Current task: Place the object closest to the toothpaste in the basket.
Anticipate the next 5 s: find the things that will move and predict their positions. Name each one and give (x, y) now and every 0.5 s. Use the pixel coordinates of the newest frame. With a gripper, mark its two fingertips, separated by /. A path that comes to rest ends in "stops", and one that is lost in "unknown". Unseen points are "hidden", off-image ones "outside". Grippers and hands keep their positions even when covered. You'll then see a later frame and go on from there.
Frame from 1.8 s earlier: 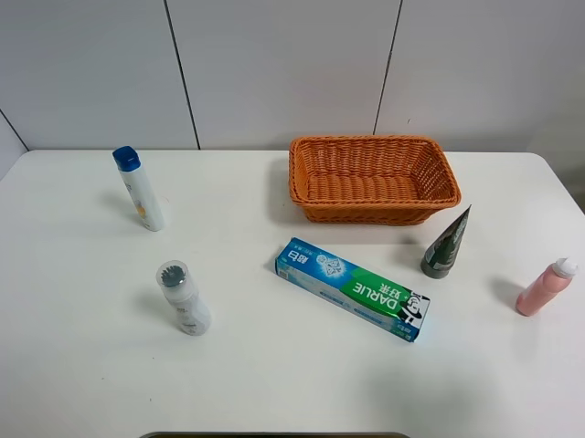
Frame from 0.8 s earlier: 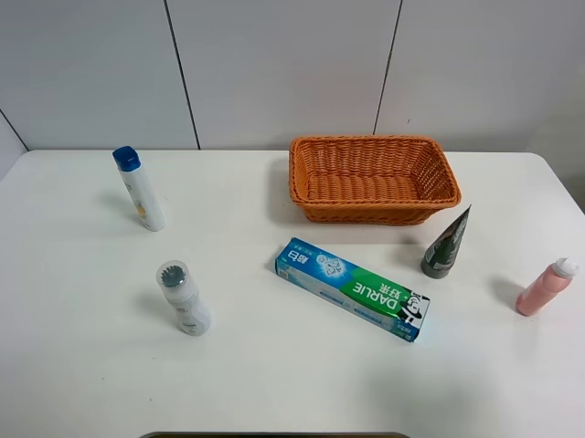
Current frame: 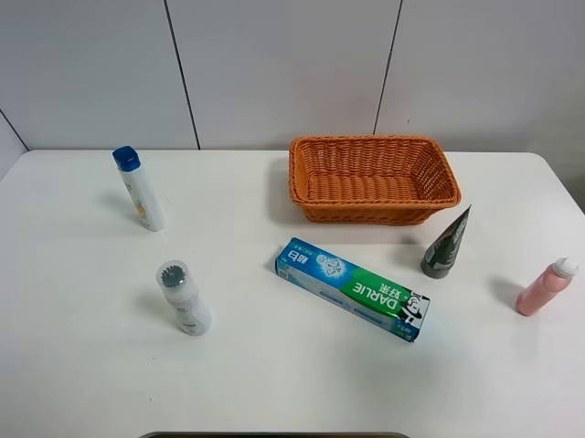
black robot gripper: outside (554, 176)/(583, 217) (515, 177)/(569, 218) (472, 164)/(541, 208) (449, 170)/(513, 215) (434, 198)/(497, 238) (431, 223)/(494, 255) (423, 236)/(484, 267) (411, 235)/(470, 265) (424, 245)/(450, 257) (430, 248)/(444, 255)

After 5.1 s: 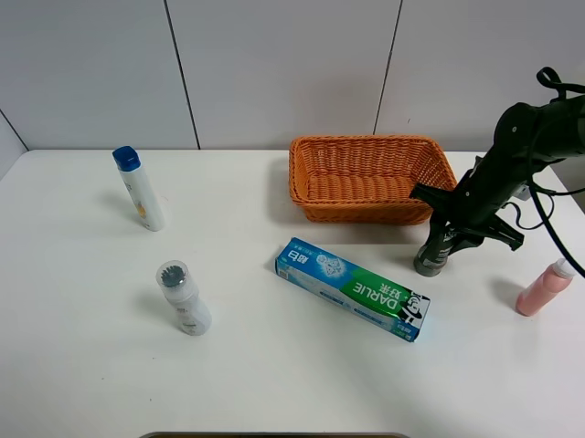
dark green cosmetic tube: (438, 246) (442, 247) (446, 248) (466, 205) (483, 158) (468, 105) (413, 117) (398, 156) (391, 176) (389, 181) (387, 181)
black robot gripper: (430, 248)/(444, 255) (433, 248)/(448, 255) (437, 248)/(452, 255) (457, 202)/(474, 211) (473, 153)/(491, 164) (456, 98)/(474, 111) (404, 113)/(420, 121) (389, 155)/(403, 160) (382, 176)/(395, 180) (380, 181)/(394, 184) (377, 180)/(397, 182)

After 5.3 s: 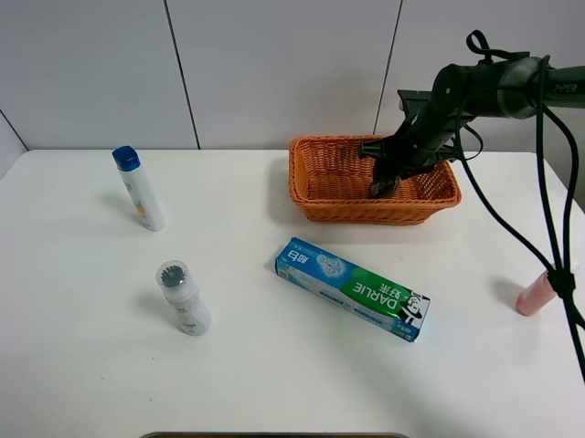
black robot gripper: (374, 179)/(399, 181) (361, 176)/(413, 177) (361, 168)/(415, 170) (374, 125)/(433, 129) (394, 59)/(463, 67) (472, 2)/(535, 6) outside outside outside outside outside

